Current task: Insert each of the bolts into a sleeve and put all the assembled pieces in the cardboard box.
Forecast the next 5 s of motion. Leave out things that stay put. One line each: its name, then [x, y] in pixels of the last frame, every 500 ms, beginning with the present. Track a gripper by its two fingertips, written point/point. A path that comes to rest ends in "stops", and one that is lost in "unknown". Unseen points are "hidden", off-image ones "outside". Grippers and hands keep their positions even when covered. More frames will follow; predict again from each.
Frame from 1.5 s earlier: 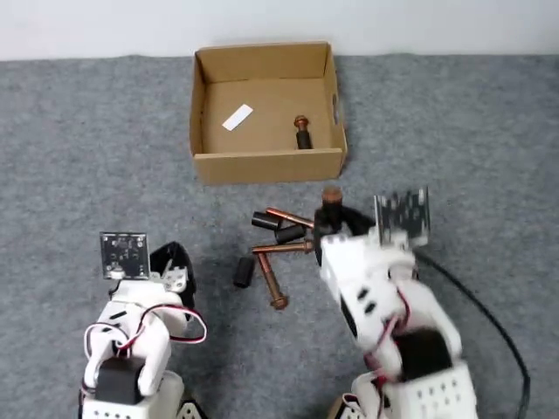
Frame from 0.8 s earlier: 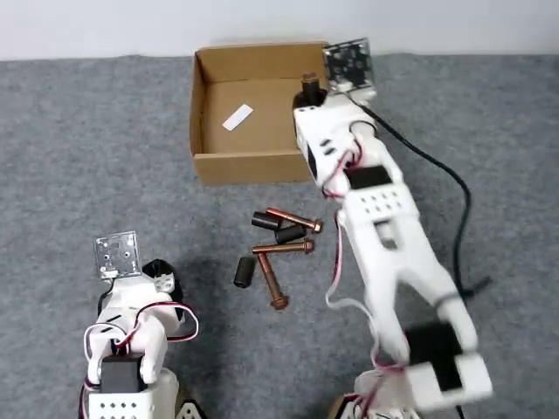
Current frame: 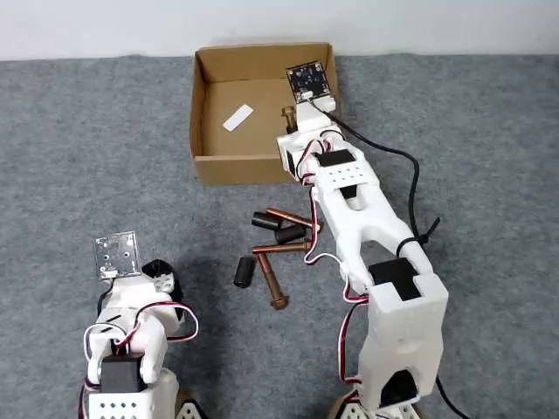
bolt with black sleeve: [291, 123] hidden hidden hidden hidden [288, 144] stops
black sleeve: [266, 221] [266, 221] [266, 221] [266, 221] [266, 221] hidden hidden hidden hidden hidden [446, 252]
left gripper: [155, 261]/[162, 262] [153, 261]/[160, 262] [151, 261]/[158, 262] [151, 261]/[158, 262] [151, 261]/[158, 262] [151, 261]/[158, 262] [151, 261]/[158, 262] [151, 261]/[158, 262] [152, 259]/[159, 260] [153, 256]/[160, 258] [196, 249]/[204, 254]
right gripper: [287, 134]/[306, 128] [282, 140]/[304, 133] [277, 147]/[302, 139] [268, 193]/[289, 181] [262, 221]/[278, 205] [261, 228]/[273, 210] [261, 230]/[270, 213] [255, 222]/[264, 207] [296, 211]/[310, 202] [371, 202]/[390, 203] [434, 254]/[454, 261]

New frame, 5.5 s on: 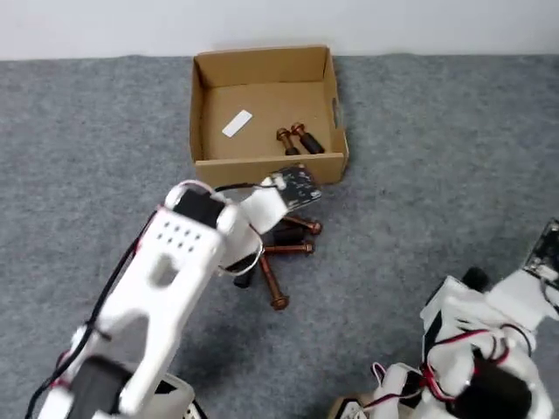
black sleeve: [473, 281] [472, 281] [472, 282] [472, 282] [472, 282] [472, 282] [467, 290] [456, 284] [374, 278] [295, 275] [287, 276]
copper bolt: [284, 248] hidden hidden hidden hidden hidden hidden [238, 219] [235, 225] [234, 232] [245, 232]
left gripper: [251, 244]/[256, 256] [266, 242]/[271, 256] [282, 240]/[287, 256] [291, 240]/[295, 257] [294, 243]/[297, 251] [305, 222]/[308, 230] [276, 239]/[283, 245] [239, 224]/[251, 228] [225, 221]/[242, 224] [222, 226]/[242, 228] [234, 228]/[254, 231]
right gripper: [458, 282]/[477, 293] [457, 282]/[477, 294] [457, 283]/[476, 294] [457, 283]/[476, 294] [457, 283]/[476, 294] [457, 283]/[476, 294] [451, 292]/[474, 301] [440, 285]/[463, 295] [362, 282]/[384, 285] [285, 283]/[306, 279] [277, 284]/[298, 277]

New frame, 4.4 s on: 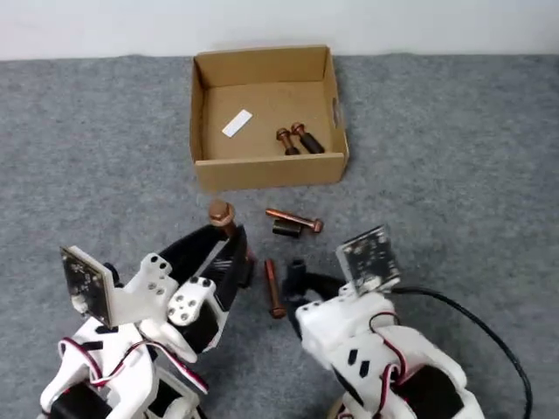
black sleeve: [296, 275] [289, 276] [281, 277] [274, 278] [274, 282] [274, 285] [275, 282] [286, 263] [299, 209] [294, 119] [285, 125]
copper bolt: [232, 231] [243, 232] [254, 233] [254, 239] [263, 256] [271, 273] [276, 274] [287, 254] [300, 200] [294, 109] [285, 118]
left gripper: [219, 226]/[240, 228] [232, 228]/[251, 230] [244, 229]/[262, 233] [245, 237]/[264, 241] [249, 251]/[273, 258] [252, 266]/[282, 276] [247, 267]/[278, 281] [211, 250]/[219, 251] [181, 262]/[188, 264] [185, 266]/[192, 268] [178, 265]/[185, 266]
right gripper: [286, 283]/[307, 279] [279, 284]/[300, 277] [271, 285]/[292, 275] [266, 286]/[285, 274] [266, 288]/[286, 273] [266, 289]/[286, 273] [268, 289]/[289, 268] [277, 269]/[300, 251] [284, 213]/[308, 208] [279, 120]/[305, 117] [275, 131]/[296, 126]

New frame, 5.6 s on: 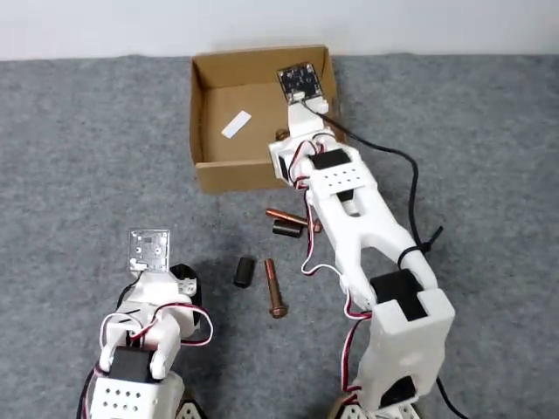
black sleeve: hidden [273, 155] hidden hidden hidden [279, 154] hidden hidden hidden [414, 265] [416, 277]
black sleeve: [287, 229] [287, 229] [287, 229] [287, 229] hidden hidden hidden hidden hidden [414, 265] [416, 277]
left gripper: [178, 265]/[185, 266] [163, 261]/[170, 263] [156, 259]/[163, 261] [156, 259]/[163, 261] [156, 259]/[163, 261] [156, 259]/[163, 261] [156, 258]/[163, 260] [161, 254]/[168, 256] [169, 249]/[176, 251] [177, 247]/[185, 249] [199, 229]/[209, 235]
right gripper: [277, 152]/[296, 146] [283, 154]/[308, 147] [282, 219]/[300, 205] [282, 230]/[295, 215] [283, 234]/[292, 218] [282, 235]/[289, 218] [272, 221]/[281, 206] [301, 227]/[314, 217] [355, 245]/[372, 243] [402, 266]/[423, 272] [402, 280]/[423, 286]

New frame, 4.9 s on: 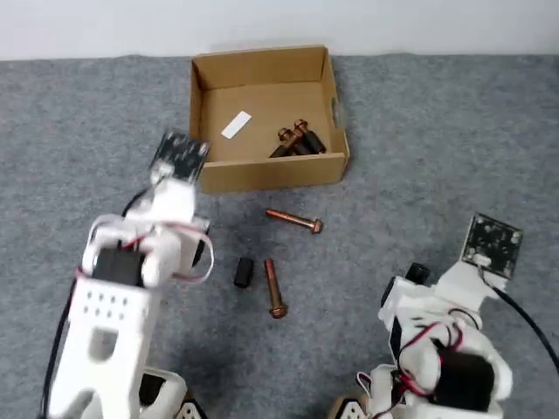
black sleeve: [417, 276] [415, 281] [414, 281] [414, 281] [414, 281] [414, 281] [412, 276] [409, 269] [368, 261] [307, 264] [271, 277]
black sleeve: [417, 276] [415, 281] [414, 281] [414, 281] [414, 281] [414, 281] [412, 276] [409, 269] [368, 261] [307, 264] [271, 277]
copper bolt: [294, 220] [294, 220] [294, 220] [294, 220] [294, 220] hidden hidden hidden hidden [229, 218] [228, 223]
left gripper: [190, 231]/[201, 236] [235, 219]/[242, 232] [271, 210]/[275, 224] [292, 211]/[294, 227] [302, 216]/[302, 229] [317, 206]/[318, 216] [305, 206]/[311, 214] [273, 221]/[283, 227] [238, 217]/[253, 220] [211, 203]/[232, 202] [207, 212]/[230, 210]
right gripper: [403, 278]/[424, 285] [399, 284]/[422, 292] [398, 283]/[421, 292] [398, 283]/[421, 292] [398, 283]/[421, 292] [398, 283]/[421, 292] [396, 278]/[420, 288] [392, 270]/[417, 280] [354, 266]/[378, 270] [295, 272]/[318, 270] [263, 288]/[283, 277]

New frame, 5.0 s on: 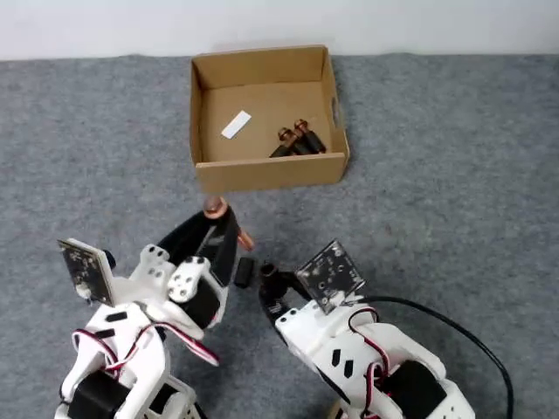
black sleeve: [271, 277] [266, 272] [273, 271] [274, 274] [269, 281] [264, 283] [278, 271] [299, 222] [291, 174] [286, 165] [281, 156]
black sleeve: [271, 277] [266, 272] [273, 271] [274, 274] [269, 281] [264, 283] [278, 271] [299, 222] [293, 178] hidden hidden
copper bolt: [228, 223] [243, 237] [243, 239] [254, 251] [259, 263] [260, 271] [278, 263] [301, 213] [294, 169] hidden hidden
left gripper: [207, 212]/[230, 210] [221, 222]/[245, 223] [218, 227]/[242, 228] [234, 239]/[258, 244] [245, 253]/[266, 258] [246, 258]/[277, 272] [221, 250]/[246, 263] [178, 246]/[186, 247] [171, 261]/[178, 262] stops
right gripper: [263, 288]/[283, 277] [258, 284]/[278, 273] [265, 281]/[285, 268] [265, 283]/[285, 268] [260, 286]/[279, 269] [258, 288]/[277, 269] [270, 275]/[291, 261] [286, 226]/[310, 221] [280, 180]/[304, 175] [284, 169]/[306, 164] [287, 157]/[308, 153]

